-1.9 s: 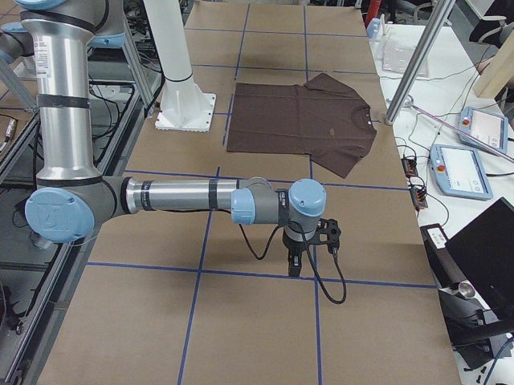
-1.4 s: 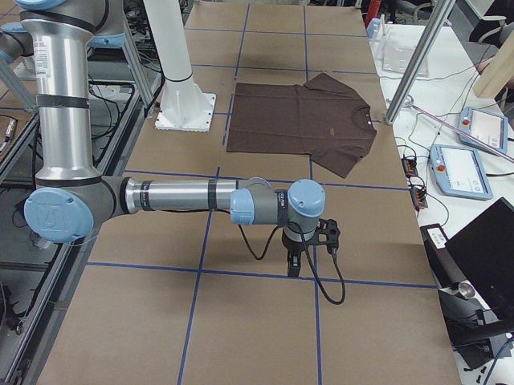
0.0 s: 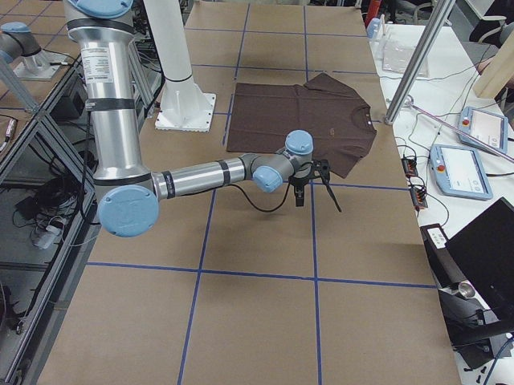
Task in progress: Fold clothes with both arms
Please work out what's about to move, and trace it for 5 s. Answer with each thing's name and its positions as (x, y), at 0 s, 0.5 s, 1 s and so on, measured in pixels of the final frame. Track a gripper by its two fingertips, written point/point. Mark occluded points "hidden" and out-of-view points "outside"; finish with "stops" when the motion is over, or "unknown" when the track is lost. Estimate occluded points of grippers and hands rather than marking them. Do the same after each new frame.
robot's left gripper: outside outside outside outside outside outside outside outside outside outside (314, 22)/(312, 26)
robot's right gripper: (297, 187)/(299, 207) (328, 166)/(329, 184) (351, 162)/(350, 178) (350, 168)/(349, 181) (346, 170)/(344, 182) (345, 174)/(345, 178) (347, 170)/(347, 170) (348, 139)/(348, 139) (345, 130)/(345, 131) (344, 127)/(344, 128) (339, 114)/(337, 128)

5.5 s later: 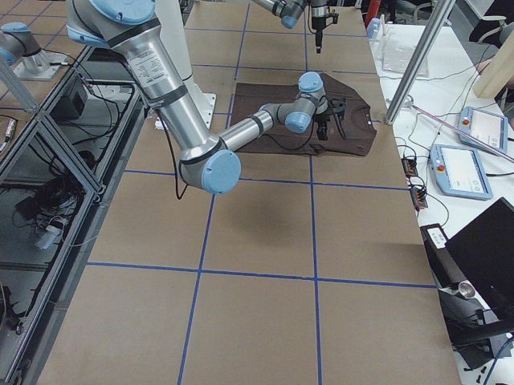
robot's left gripper: (319, 52)/(318, 57) (320, 61)/(322, 67) (321, 68)/(323, 73) (322, 70)/(323, 76) (321, 71)/(323, 77) (321, 73)/(322, 77) (322, 76)/(322, 76) (326, 76)/(326, 76) (329, 79)/(329, 80) (326, 90)/(326, 90) (323, 86)/(326, 91)
robot's right gripper: (326, 124)/(325, 142) (318, 136)/(318, 155) (317, 139)/(317, 157) (316, 140)/(316, 158) (315, 141)/(315, 159) (315, 141)/(315, 159) (315, 142)/(315, 160) (316, 143)/(316, 161) (316, 144)/(317, 162) (317, 144)/(318, 162) (315, 135)/(315, 153)

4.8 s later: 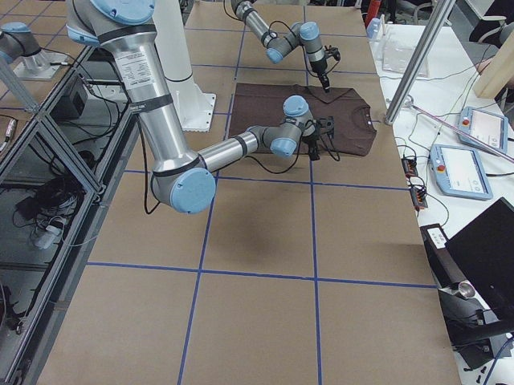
robot's left gripper: (325, 91)/(327, 93) (314, 77)/(318, 82) (306, 70)/(309, 75) (305, 71)/(307, 75) (305, 71)/(307, 75) (305, 73)/(308, 77) (305, 74)/(308, 78) (305, 74)/(308, 78) (296, 74)/(298, 78) (260, 74)/(264, 78) (239, 79)/(244, 85)
robot's right gripper: (317, 141)/(318, 160) (305, 124)/(302, 142) (265, 114)/(258, 130) (242, 124)/(232, 136) (238, 136)/(226, 149) (236, 141)/(224, 152) (235, 145)/(227, 153) (232, 149)/(231, 149) (232, 145)/(232, 145) (233, 136)/(232, 136) (232, 134)/(231, 134)

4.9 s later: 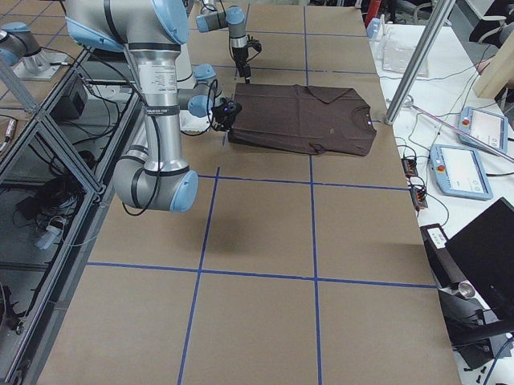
robot's left gripper: (241, 78)/(246, 85) (235, 80)/(240, 87) (235, 83)/(239, 89) (235, 83)/(239, 89) (236, 85)/(238, 88) (236, 84)/(239, 88) (236, 83)/(239, 87) (236, 83)/(238, 87) (236, 83)/(236, 84) (234, 76)/(235, 76) (231, 66)/(231, 67)
robot's right gripper: (232, 134)/(231, 134) (233, 136)/(233, 136) (234, 138)/(233, 138) (234, 138)/(233, 138) (234, 138)/(234, 138) (234, 138)/(234, 138) (234, 138)/(234, 138) (234, 138)/(234, 138) (234, 138)/(234, 138) (232, 138)/(232, 138) (221, 127)/(220, 128)

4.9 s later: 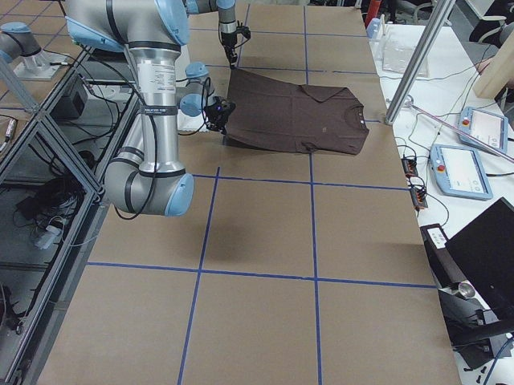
dark brown T-shirt: (293, 115) (303, 116) (313, 117) (317, 118) stops
robot's left gripper: (230, 67)/(230, 68) (245, 63)/(245, 63) (284, 67)/(284, 67) (316, 69)/(317, 69) (331, 72)/(332, 72) (336, 79)/(336, 79) (335, 79)/(335, 79) (336, 77)/(338, 79) stops
robot's right gripper: (220, 129)/(220, 130) (243, 124)/(243, 125) (292, 133)/(292, 134) (335, 143)/(335, 143) (346, 142)/(345, 142) (346, 146)/(345, 147) (347, 143)/(346, 144) (348, 140)/(347, 141) (337, 141)/(334, 144) (303, 140)/(298, 146) (292, 142)/(285, 149)

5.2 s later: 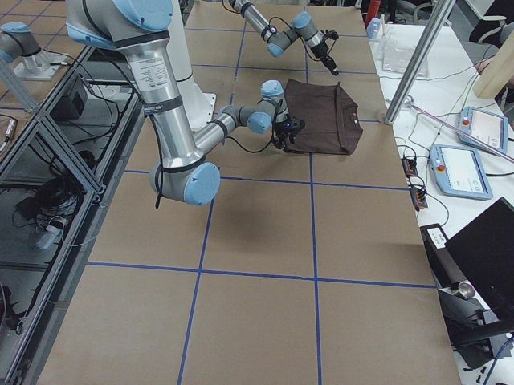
dark brown T-shirt: (320, 118) (320, 118) (320, 118) (304, 123) (287, 128) (273, 131) (259, 133) (250, 135) stops
robot's left gripper: (334, 74)/(336, 76) (333, 74)/(336, 76) (333, 74)/(336, 76) (333, 74)/(336, 76) (331, 72)/(334, 72) (316, 67)/(320, 64) (290, 68)/(298, 65) (272, 80)/(280, 81) (263, 86)/(270, 89) (256, 92)/(262, 96) (258, 94)/(263, 97)
robot's right gripper: (292, 144)/(285, 151) (293, 145)/(286, 152) (292, 148)/(289, 151) (290, 143)/(290, 143) (252, 127)/(251, 127) (201, 123)/(201, 124) (209, 123)/(201, 132) (248, 125)/(234, 139) (263, 123)/(249, 137) (266, 120)/(252, 134) (266, 120)/(252, 134)

